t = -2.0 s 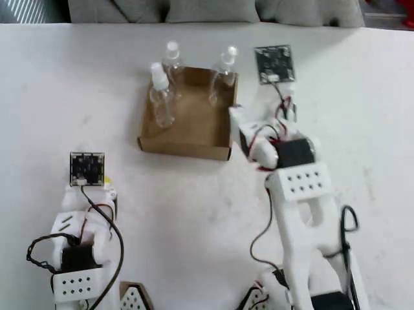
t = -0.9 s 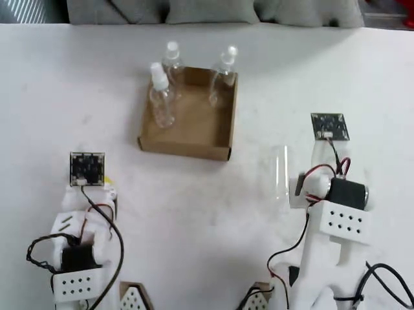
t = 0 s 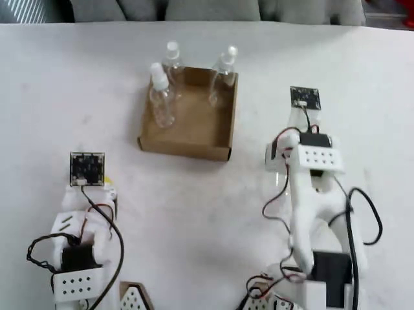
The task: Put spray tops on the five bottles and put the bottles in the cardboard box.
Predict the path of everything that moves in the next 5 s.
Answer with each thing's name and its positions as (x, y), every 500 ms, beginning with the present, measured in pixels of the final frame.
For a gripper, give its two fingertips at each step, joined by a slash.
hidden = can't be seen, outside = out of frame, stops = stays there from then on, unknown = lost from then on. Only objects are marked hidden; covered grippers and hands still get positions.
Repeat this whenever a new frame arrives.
clear plastic bottle: (280, 179) hidden hidden hidden (278, 191) (276, 191) (276, 191) (280, 184) (283, 177) stops
right gripper: (278, 165)/(305, 165) (275, 176)/(297, 166) (282, 183)/(292, 162) (290, 184)/(301, 161) (299, 180)/(320, 161) (298, 190)/(323, 187) (298, 194)/(322, 194) (305, 189)/(329, 193) (308, 163)/(332, 168) (299, 145)/(325, 149) (294, 148)/(319, 155)

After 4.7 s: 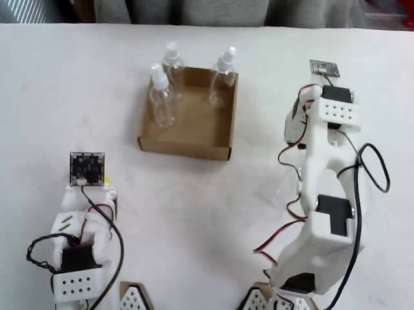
clear plastic bottle: (283, 179) (283, 179) (283, 179) (283, 179) (283, 179) (283, 179) (283, 179) (287, 181) (293, 183) (308, 185) hidden
right gripper: (294, 141)/(320, 143) (294, 152)/(318, 162) (294, 161)/(317, 177) (292, 160)/(314, 175) (290, 158)/(312, 173) (289, 158)/(311, 172) (288, 160)/(310, 174) (290, 161)/(313, 172) (292, 161)/(319, 170) (299, 171)/(326, 174) (307, 172)/(334, 172)

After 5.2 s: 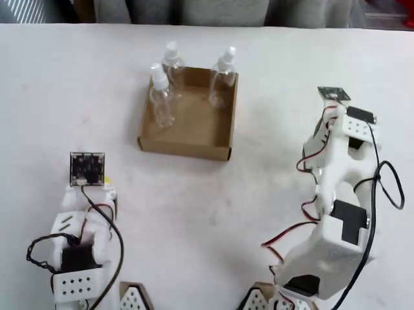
clear plastic bottle: hidden hidden hidden hidden hidden hidden (317, 194) (327, 150) (311, 137) (298, 151) (297, 169)
left gripper: (96, 177)/(105, 176) (96, 177)/(105, 176) (96, 177)/(105, 176) (96, 177)/(105, 176) (96, 177)/(105, 176) (96, 177)/(105, 176) (96, 177)/(105, 176) (96, 177)/(105, 176) (96, 177)/(105, 176) (87, 173)/(96, 172) (70, 165)/(81, 163)
right gripper: (309, 168)/(336, 168) (307, 177)/(335, 173) (308, 181)/(336, 173) (306, 185)/(334, 176) (305, 184)/(332, 176) (306, 184)/(333, 178) (307, 168)/(336, 169) (317, 118)/(345, 121) (297, 117)/(326, 121) (283, 133)/(313, 138) (281, 153)/(311, 159)

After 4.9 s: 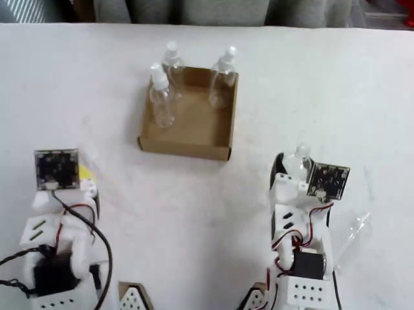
clear plastic bottle: (297, 168) (295, 172) (293, 177) (292, 180) (292, 180) (289, 177) (271, 162) (253, 148) (238, 143) (229, 152) (227, 161)
white spray top with tube: (96, 168) (96, 168) (96, 168) (96, 168) (95, 168) (95, 161) (99, 129) (104, 96) (133, 63) (198, 29) (238, 55)
left gripper: (70, 166)/(79, 165) (72, 161)/(88, 155) (75, 157)/(97, 146) (78, 158)/(102, 145) (79, 165)/(97, 153) (85, 157)/(97, 150) (90, 124)/(106, 118) (96, 91)/(115, 87) (123, 54)/(147, 52) (184, 9)/(214, 11) (231, 39)/(257, 45)
right gripper: (281, 152)/(311, 158) (281, 156)/(310, 161) (280, 160)/(309, 165) (279, 163)/(308, 167) (279, 164)/(308, 167) (275, 161)/(304, 164) (255, 148)/(283, 146) (234, 135)/(262, 128) (218, 131)/(246, 122) (210, 141)/(239, 135) (205, 149)/(234, 142)

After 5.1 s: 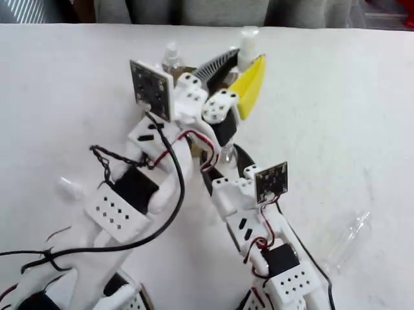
clear plastic bottle: (226, 163) (226, 163) (226, 163) (226, 163) (226, 164) (227, 164) (228, 163) (228, 163) (230, 162) (234, 161) (236, 159)
white spray top with tube: (245, 63) (233, 70) (226, 77) (227, 94) (225, 121) (224, 123) (225, 126) (227, 130) (231, 132) (237, 132) (240, 132)
left gripper: (239, 48)/(264, 55) (225, 54)/(251, 60) (216, 62)/(241, 67) (219, 81)/(241, 87) (217, 114)/(238, 118) (216, 116)/(236, 120) (217, 120)/(237, 125) (220, 124)/(239, 131) (221, 129)/(244, 138) (221, 133)/(251, 148) (211, 140)/(246, 159)
right gripper: (204, 150)/(234, 143) (204, 151)/(234, 144) (204, 151)/(234, 144) (204, 151)/(234, 144) (205, 153)/(234, 147) (206, 153)/(234, 146) (207, 152)/(236, 146) (209, 151)/(238, 145) (211, 150)/(240, 144) (214, 148)/(244, 144) (216, 147)/(246, 143)

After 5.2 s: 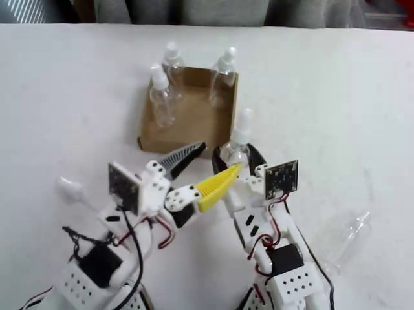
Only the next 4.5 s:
clear plastic bottle: (236, 159) (236, 158) (233, 136) (229, 114) (225, 101) (222, 100) (222, 99) (220, 102) stops
white spray top with tube: (241, 132) (241, 130) (241, 110) (241, 90) (235, 77) (227, 75) (225, 75) (223, 77) stops
left gripper: (205, 143)/(241, 164) (142, 123)/(149, 125) (136, 140)/(142, 141) (129, 157)/(135, 157) (125, 167)/(131, 167) stops
right gripper: (217, 147)/(246, 143) (217, 145)/(248, 141) (215, 122)/(247, 119) (213, 99)/(247, 96) (209, 85)/(242, 81) (206, 83)/(235, 78) (206, 82)/(234, 77) (205, 85)/(233, 80) stops

